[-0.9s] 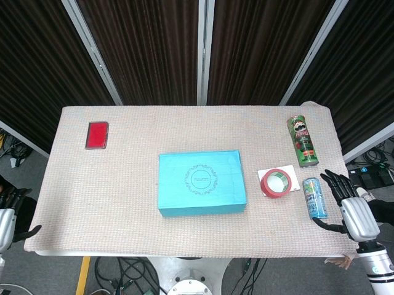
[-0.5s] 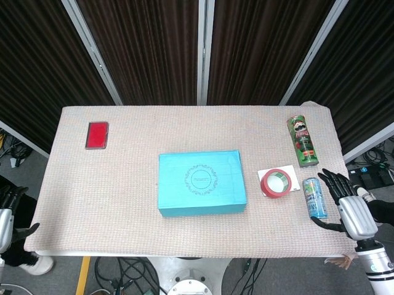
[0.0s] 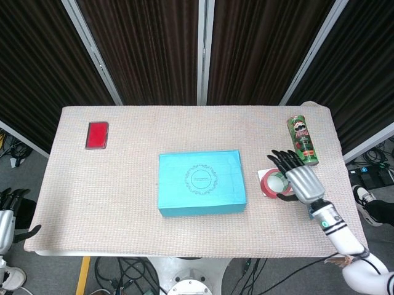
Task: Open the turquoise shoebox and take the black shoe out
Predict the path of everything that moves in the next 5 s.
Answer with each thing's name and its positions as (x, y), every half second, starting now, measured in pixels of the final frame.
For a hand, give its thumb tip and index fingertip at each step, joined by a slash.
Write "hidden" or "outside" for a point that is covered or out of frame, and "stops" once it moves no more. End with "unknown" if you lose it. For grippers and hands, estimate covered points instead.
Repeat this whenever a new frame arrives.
turquoise shoebox: (202, 183) (188, 181) (185, 180) (181, 179) (176, 177) (186, 160) (194, 151) (194, 156) stops
black shoe: hidden hidden hidden hidden hidden hidden (186, 174) (187, 173) (187, 173) (185, 173) (218, 173)
left robot hand: (41, 226)/(30, 191) (39, 226)/(28, 191) (42, 226)/(33, 192) (43, 227)/(34, 194) (43, 228)/(34, 195) (44, 229)/(35, 196) (45, 230)/(37, 196) (45, 230)/(36, 197) (44, 231)/(36, 197) (43, 230)/(34, 197) (47, 229)/(38, 196)
right robot hand: (277, 195)/(268, 156) (231, 200)/(213, 167) (230, 195)/(211, 164) (227, 189)/(210, 165) (222, 182)/(213, 167) (230, 157)/(237, 138) (235, 144)/(253, 114) (224, 174)/(219, 128) (199, 187)/(178, 155) (187, 184)/(172, 165) (221, 183)/(212, 158)

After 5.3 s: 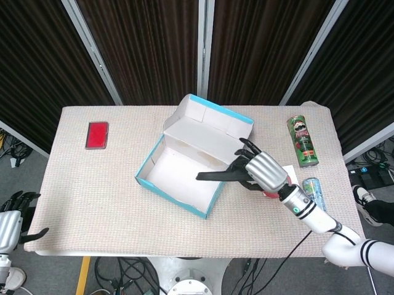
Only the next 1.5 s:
black shoe: (237, 174) (244, 185) (242, 185) (240, 180)
right robot hand: (241, 183)/(235, 154) (245, 190)/(234, 165) (243, 187)/(229, 167) (251, 184)/(229, 164)

